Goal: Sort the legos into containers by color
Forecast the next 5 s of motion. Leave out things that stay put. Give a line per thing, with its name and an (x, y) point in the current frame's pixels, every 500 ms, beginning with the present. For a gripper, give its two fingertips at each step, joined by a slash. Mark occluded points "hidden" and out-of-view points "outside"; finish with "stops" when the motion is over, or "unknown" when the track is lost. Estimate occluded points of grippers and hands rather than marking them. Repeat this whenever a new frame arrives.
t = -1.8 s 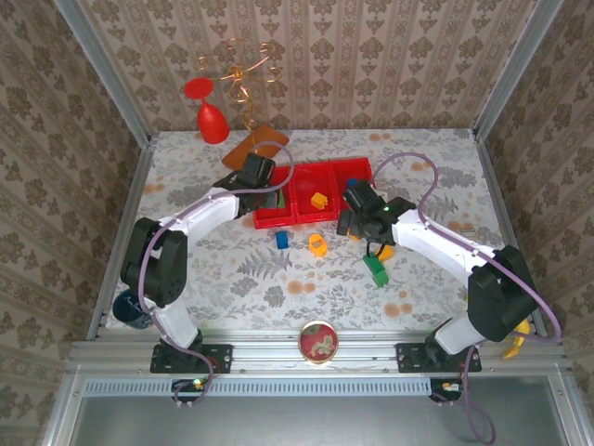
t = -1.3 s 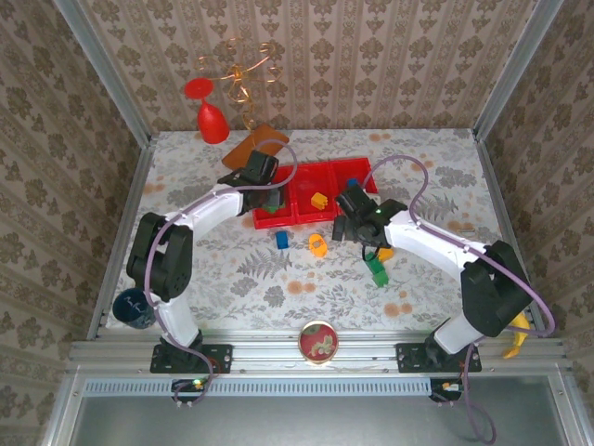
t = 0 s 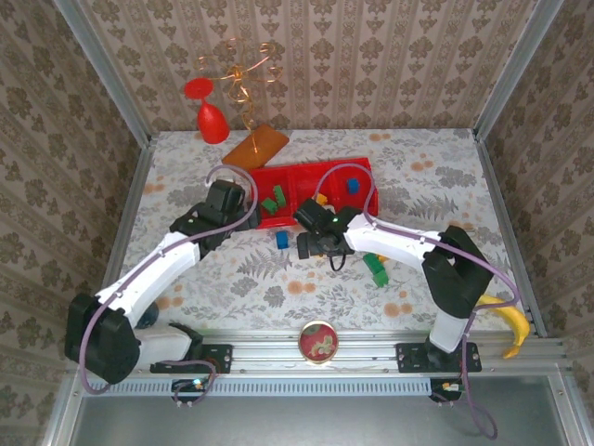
left gripper: (239, 223)/(256, 219) (234, 230)/(250, 221) (230, 232)/(246, 223) stops
right gripper: (303, 246)/(328, 244) (300, 247)/(328, 244) (302, 247)/(329, 243) (303, 246)/(329, 242) (307, 246)/(326, 243) (307, 228)/(326, 225) (305, 202)/(324, 200) (303, 186)/(324, 185) (304, 185)/(329, 184) (327, 199)/(351, 200) (351, 223)/(374, 226)

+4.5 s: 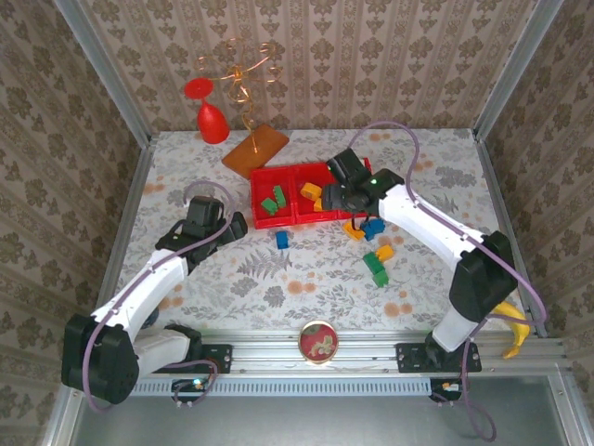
right gripper: (327, 199)/(351, 200) (351, 223)/(374, 226) (358, 232)/(382, 236) (364, 241)/(387, 244) (364, 237)/(389, 241) (363, 226)/(388, 231) (362, 220)/(388, 227) (363, 219)/(388, 227) (367, 218)/(389, 227) (370, 220)/(392, 229) (374, 222)/(395, 232)

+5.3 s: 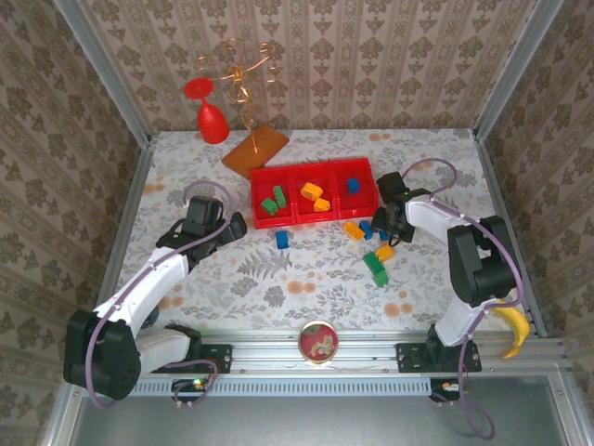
blue lego brick: (383, 233) (388, 236) (392, 238) (394, 238) (392, 235) (378, 216) (355, 189) (350, 195) stops
right gripper: (376, 224)/(397, 233) (380, 227)/(401, 236) (382, 229)/(404, 238) (386, 230)/(403, 238) (385, 229)/(400, 235) (371, 211)/(386, 216) (348, 184)/(363, 189) (345, 181)/(366, 187) (350, 186)/(372, 192) (366, 217)/(389, 222) (367, 238)/(392, 243)

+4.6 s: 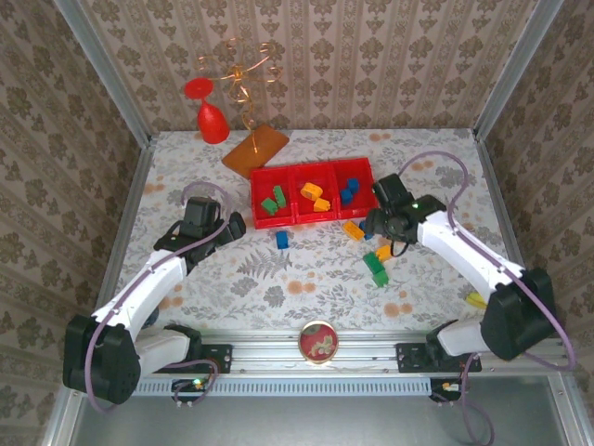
right gripper: (369, 224)/(393, 230) (366, 241)/(391, 246) (363, 258)/(390, 263) (359, 269)/(387, 273) (351, 273)/(378, 275) (349, 275)/(371, 277) (349, 272)/(367, 275) (346, 267)/(361, 270) (311, 231)/(326, 232) (281, 204)/(296, 203) (274, 200)/(291, 198)

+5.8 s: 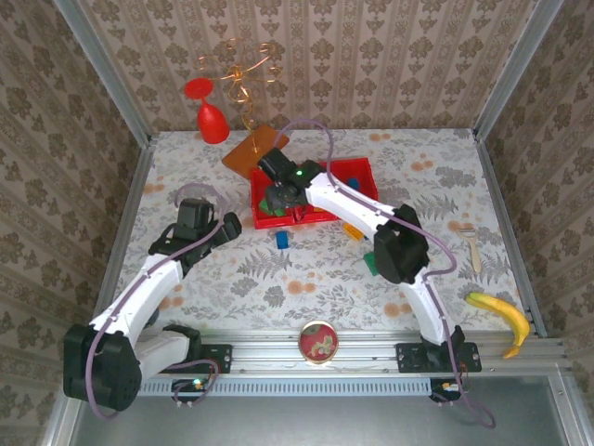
right gripper: (271, 202)/(293, 198) (306, 222)/(328, 220) (320, 232)/(342, 229) (329, 239)/(352, 236) (328, 238)/(352, 235) (328, 237)/(353, 233) (327, 237)/(353, 233) (324, 238)/(350, 234) (322, 240)/(347, 236) (325, 239)/(347, 236) (329, 238)/(347, 235)

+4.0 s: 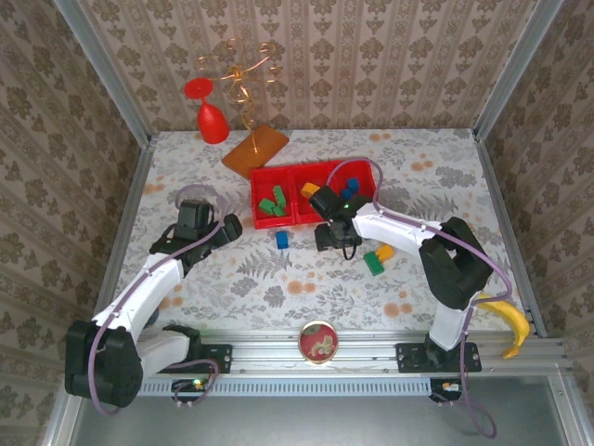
left gripper: (223, 236)/(239, 226) (223, 236)/(239, 226) (223, 236)/(239, 226) (223, 236)/(238, 226) (222, 236)/(238, 226) (222, 236)/(238, 226) (224, 236)/(240, 226) (244, 241)/(261, 234) (261, 243)/(278, 239) (272, 242)/(290, 240) (281, 242)/(300, 242)
right gripper: (322, 240)/(347, 236) (325, 239)/(347, 236) (329, 238)/(347, 235) (331, 236)/(347, 233) (331, 231)/(346, 229) (314, 207)/(329, 205) (305, 193)/(320, 191) (305, 191)/(325, 190) (320, 198)/(342, 199) (342, 210)/(364, 213) (360, 219)/(381, 225)

